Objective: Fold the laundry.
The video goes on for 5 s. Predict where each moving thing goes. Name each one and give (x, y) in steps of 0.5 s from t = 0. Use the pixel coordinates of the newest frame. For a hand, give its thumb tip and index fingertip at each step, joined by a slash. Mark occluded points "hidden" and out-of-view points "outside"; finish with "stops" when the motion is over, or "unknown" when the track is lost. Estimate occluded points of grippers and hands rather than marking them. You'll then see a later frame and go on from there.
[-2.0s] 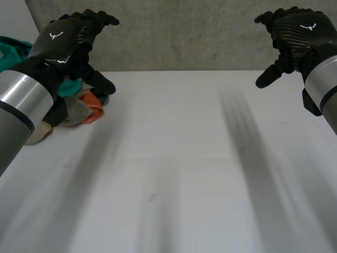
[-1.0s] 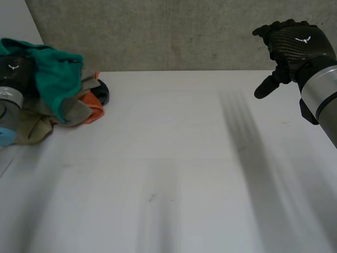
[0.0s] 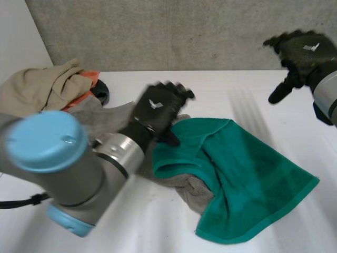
green towel: (237, 178) (237, 178) (239, 178) (242, 177) (245, 177) (238, 176) (232, 175) (225, 174) (171, 126) (131, 88) (152, 101)
grey towel: (141, 148) (141, 148) (121, 133) (87, 108) (53, 83) (50, 84) (47, 84) stops
left robot hand: (177, 144)/(193, 96) (129, 158)/(145, 114) (91, 141)/(100, 97) (59, 102)/(59, 56) (27, 64)/(17, 16) (68, 96)/(64, 55) (109, 129)/(112, 95) (150, 161)/(159, 134) (127, 98)/(139, 70) (109, 49)/(123, 18) (105, 73)/(120, 39)
right robot hand: (271, 101)/(264, 43) (213, 134)/(203, 103) (203, 141)/(191, 120) (224, 130)/(211, 109) (245, 119)/(231, 98) (251, 131)/(238, 109) (256, 143)/(246, 120) (262, 155)/(253, 131) (239, 133)/(222, 99) (211, 115)/(191, 78) (189, 116)/(178, 98)

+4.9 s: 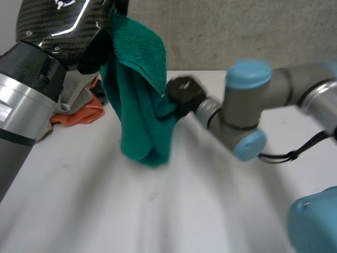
green towel: (142, 92) (192, 137) (187, 131) (183, 125) (173, 128) (171, 70) (176, 96) (182, 147) (181, 145) (178, 143) (165, 98)
left robot hand: (105, 55)/(121, 18) (105, 141)/(114, 120) (107, 115)/(115, 94) (108, 89)/(117, 68) (114, 82)/(126, 57) (98, 27)/(108, 11) (104, 81)/(115, 54) (117, 166)/(131, 121) (104, 152)/(110, 123) (93, 131)/(102, 106) (81, 80)/(88, 57)
right robot hand: (175, 113)/(166, 95) (243, 129)/(224, 110) (244, 131)/(225, 101) (245, 132)/(225, 92) (239, 158)/(221, 124) (262, 67)/(252, 46) (259, 93)/(247, 66) (249, 158)/(230, 118) (248, 152)/(229, 113) (232, 150)/(217, 121) (242, 83)/(232, 63)

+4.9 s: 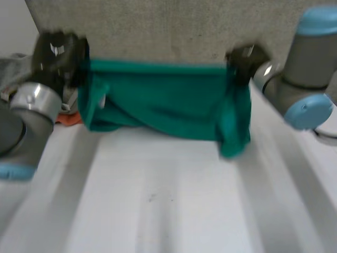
green towel: (166, 103) (163, 79) (169, 103) (174, 127) (175, 138) (173, 139) (173, 140) (173, 139) (176, 137) (178, 134) (196, 151)
left robot hand: (82, 82)/(88, 59) (79, 73)/(88, 50) (101, 121)/(112, 92) (123, 170)/(136, 134) (115, 183)/(127, 146) (85, 173)/(95, 138) (76, 182)/(86, 153) (79, 186)/(88, 158) (82, 172)/(92, 148) (81, 157)/(91, 137) (80, 157)/(91, 139)
right robot hand: (238, 83)/(228, 62) (258, 84)/(246, 64) (259, 119)/(245, 97) (261, 153)/(244, 130) (261, 167)/(243, 144) (261, 167)/(243, 144) (261, 168)/(242, 145) (261, 169)/(242, 145) (261, 170)/(242, 146) (265, 160)/(248, 137) (300, 166)/(273, 146)

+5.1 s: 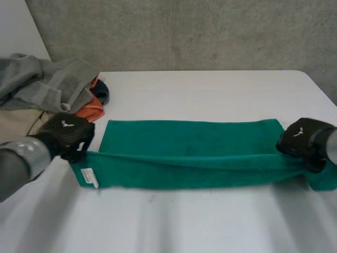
green towel: (200, 155) (198, 138) (196, 121) (197, 125) (201, 144) (200, 139) (207, 138) (211, 139) (202, 140) (193, 143) (183, 143)
left robot hand: (80, 158)/(91, 140) (84, 141)/(93, 123) (87, 124)/(95, 107) (83, 140)/(92, 122) (85, 152)/(96, 132) (107, 117)/(118, 89) (113, 129)/(125, 88) (110, 138)/(122, 93) (115, 141)/(129, 92) (126, 141)/(141, 91) (152, 142)/(166, 91)
right robot hand: (308, 169)/(279, 149) (296, 156)/(276, 138) (284, 144)/(272, 128) (295, 154)/(283, 138) (308, 155)/(291, 138) (285, 118)/(273, 95) (300, 131)/(288, 101) (271, 145)/(257, 123) (215, 153)/(199, 130) (222, 164)/(204, 140) (184, 155)/(168, 124)

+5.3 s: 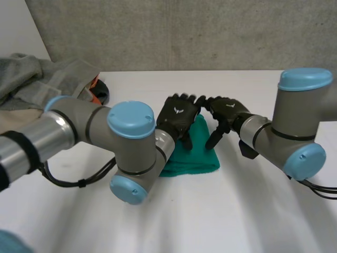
green towel: (183, 146) (181, 146) (181, 147) (210, 125) (297, 108) (319, 110) stops
grey towel: (45, 84) (45, 84) (45, 84) (45, 84) (45, 84) (45, 84) (46, 84) (69, 68) (148, 120) (190, 162) (184, 158)
left robot hand: (189, 148)/(204, 99) (161, 167)/(167, 125) (172, 154)/(208, 100) (175, 157)/(217, 99) (183, 152)/(225, 92) (179, 129)/(211, 65) (90, 103)/(101, 65) (67, 63)/(70, 41) (149, 106)/(161, 64) (154, 143)/(173, 96) (136, 133)/(152, 100)
right robot hand: (208, 147)/(200, 102) (218, 154)/(204, 117) (206, 173)/(198, 131) (230, 135)/(223, 110) (309, 114)/(311, 93) outside (248, 174)/(217, 134) (252, 163)/(223, 120) (266, 148)/(245, 102) (254, 194)/(238, 142) (242, 208)/(228, 166)

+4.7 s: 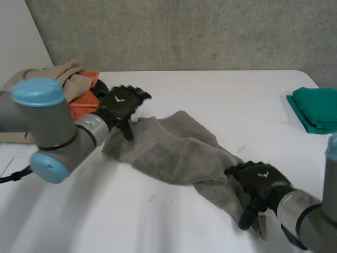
grey towel: (190, 162) (181, 155) (180, 154) (186, 158) (187, 158) (195, 152) (205, 145) (207, 144) (211, 37) (179, 113) (170, 122)
left robot hand: (131, 139)/(151, 97) (140, 129)/(154, 103) (130, 79)/(138, 34) (146, 128)/(163, 89) (157, 147)/(176, 113) (154, 138)/(172, 103) (147, 124)/(164, 88) (147, 123)/(159, 99) (110, 18)/(115, 0) (105, 139)/(113, 117) (106, 148)/(118, 113)
right robot hand: (242, 227)/(225, 172) (242, 195)/(229, 163) (262, 86)/(252, 48) (265, 186)/(244, 136) (257, 207)/(244, 174) (267, 164)/(255, 140) (281, 115)/(269, 95) (278, 118)/(266, 99) (313, 11)/(305, 0) (266, 132)/(255, 110) (267, 153)/(254, 130)

